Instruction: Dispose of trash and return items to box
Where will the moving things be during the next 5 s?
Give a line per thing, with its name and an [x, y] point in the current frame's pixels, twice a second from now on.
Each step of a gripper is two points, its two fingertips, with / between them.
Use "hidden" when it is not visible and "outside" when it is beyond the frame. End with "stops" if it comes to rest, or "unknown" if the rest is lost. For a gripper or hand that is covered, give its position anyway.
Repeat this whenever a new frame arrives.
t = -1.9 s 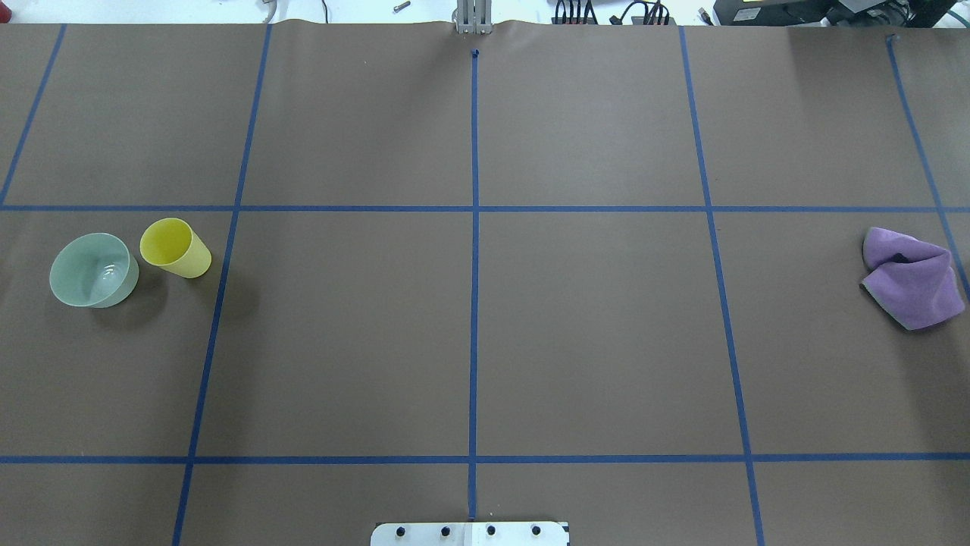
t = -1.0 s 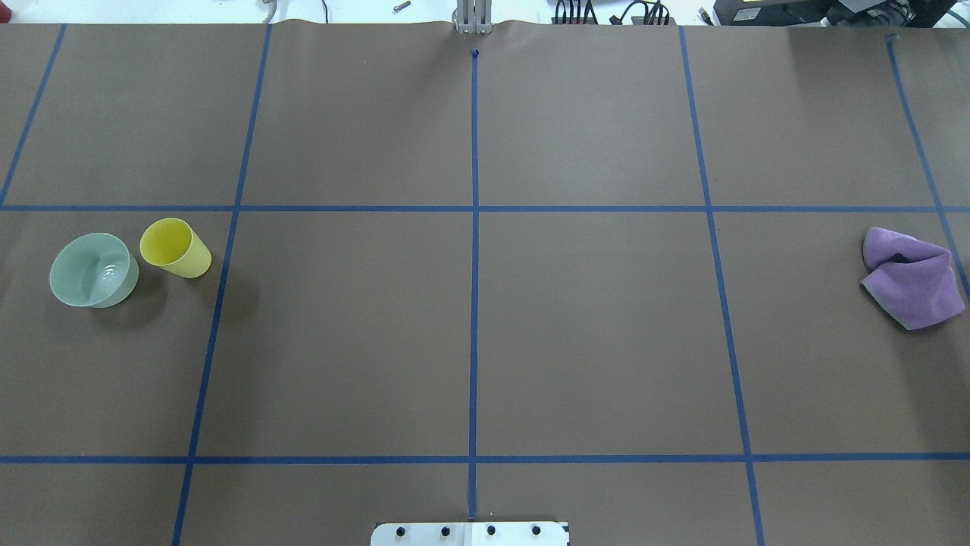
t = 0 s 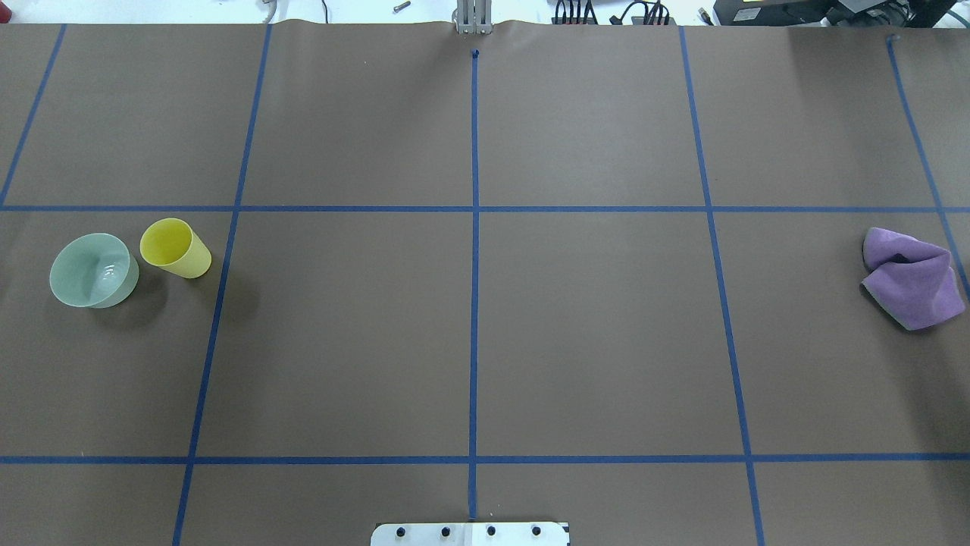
yellow cup: [174, 247] [174, 247] [174, 247] [176, 248] [157, 226] hidden hidden hidden hidden hidden hidden
left gripper: outside [89, 218]/[86, 229] [149, 227]/[146, 237] [177, 233]/[173, 243] [149, 216]/[145, 227] outside outside outside outside outside outside

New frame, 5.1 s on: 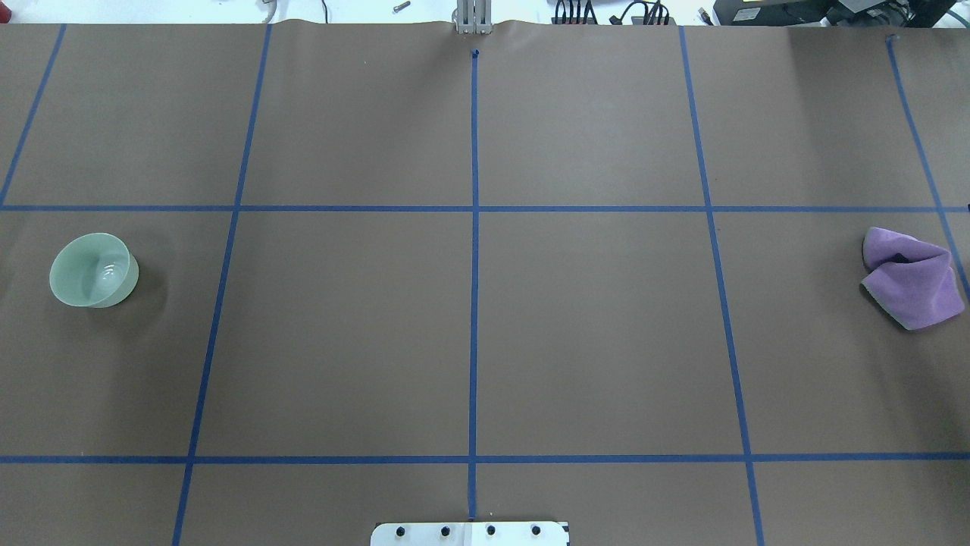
pale green bowl: [94, 270] [94, 270] [94, 270] [94, 270] [71, 257] [47, 243] hidden hidden hidden hidden hidden
left gripper: outside outside [72, 228]/[67, 237] [100, 252]/[96, 263] [68, 240]/[63, 251] [33, 226]/[28, 237] outside outside outside outside outside

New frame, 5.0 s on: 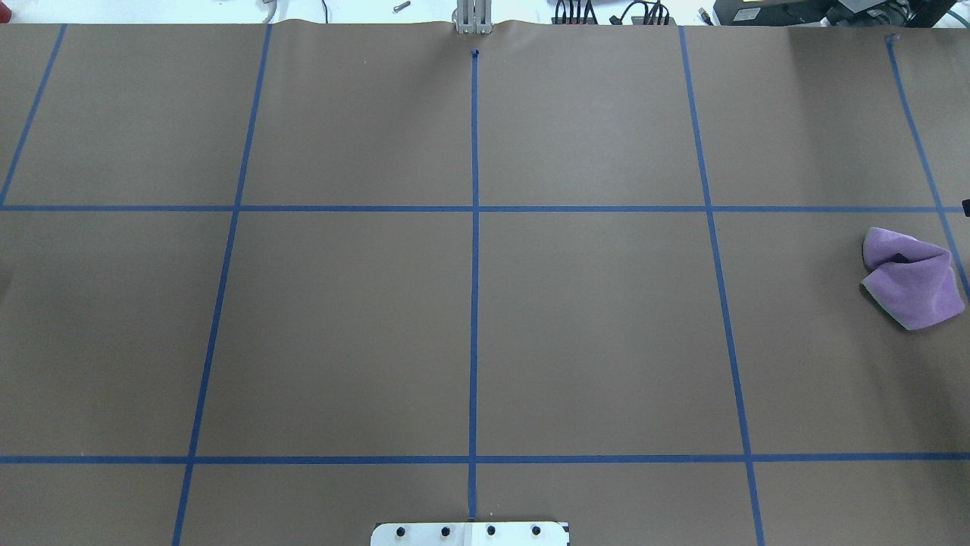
right gripper: [962, 202]/[965, 214] [960, 198]/[963, 211] [959, 196]/[962, 210] [958, 195]/[961, 208] [953, 192]/[956, 206] [921, 180]/[924, 193] [902, 206]/[905, 217] [919, 227]/[922, 239] [930, 241]/[933, 252] [931, 250]/[934, 260] [929, 258]/[932, 268]

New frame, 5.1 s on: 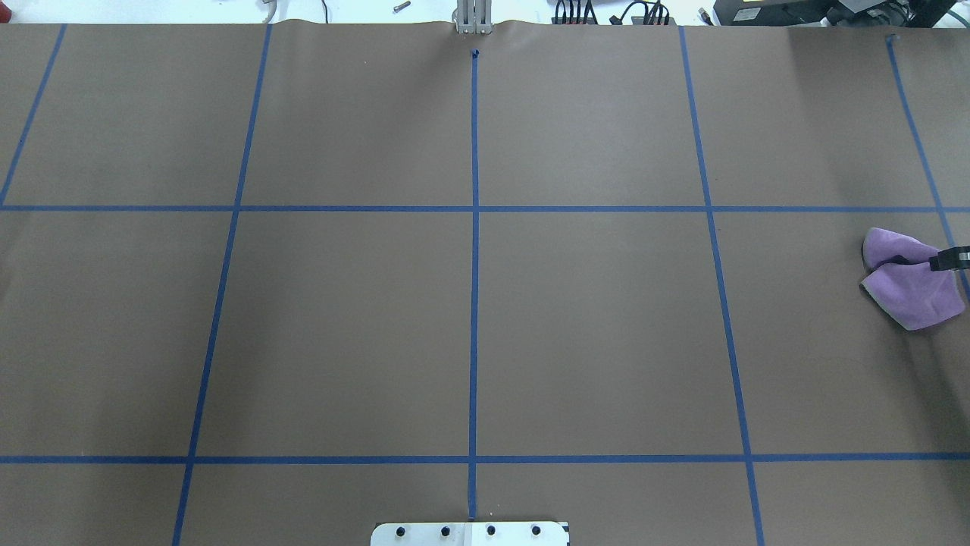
purple cloth: [912, 279] [915, 273] [928, 246] hidden hidden hidden hidden hidden hidden hidden hidden

